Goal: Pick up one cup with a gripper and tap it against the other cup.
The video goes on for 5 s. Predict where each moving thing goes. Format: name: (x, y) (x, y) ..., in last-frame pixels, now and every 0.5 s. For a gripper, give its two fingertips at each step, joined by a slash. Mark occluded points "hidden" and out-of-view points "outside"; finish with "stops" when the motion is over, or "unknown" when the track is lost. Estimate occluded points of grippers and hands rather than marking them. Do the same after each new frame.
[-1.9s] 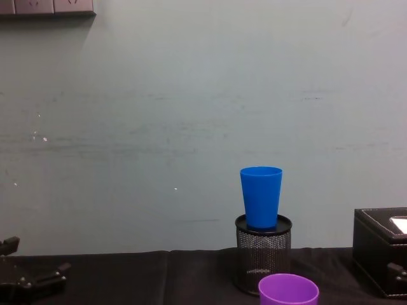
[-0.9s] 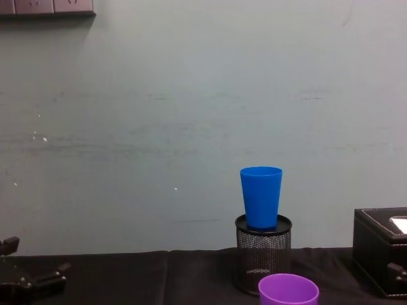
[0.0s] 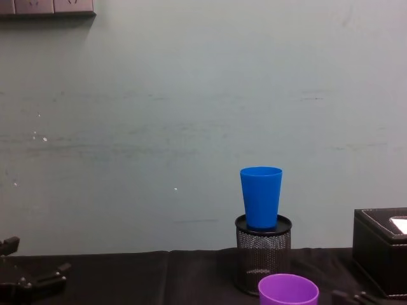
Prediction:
purple plastic cup: (289, 304) (289, 304) (289, 304) (290, 296) (300, 248) (303, 235) (303, 232) stops
right gripper: (293, 304)/(335, 295) (258, 304)/(309, 283) (258, 304)/(305, 285) (261, 292)/(304, 273) (270, 235)/(315, 219) (273, 221)/(318, 206) (273, 218)/(318, 203) stops

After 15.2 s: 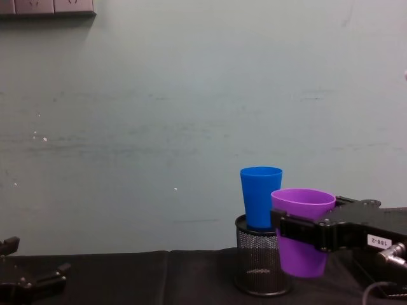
purple plastic cup: (303, 231) (303, 231) (303, 231) (303, 231) (303, 231) (285, 226) (279, 217) (276, 210) (279, 207) stops
right gripper: (273, 217)/(318, 203) (273, 217)/(318, 203) (273, 217)/(318, 203) (273, 217)/(318, 203) (272, 217)/(317, 202) (257, 214)/(298, 200) (253, 206)/(291, 194) (251, 198)/(287, 189) (253, 194)/(289, 186) stops

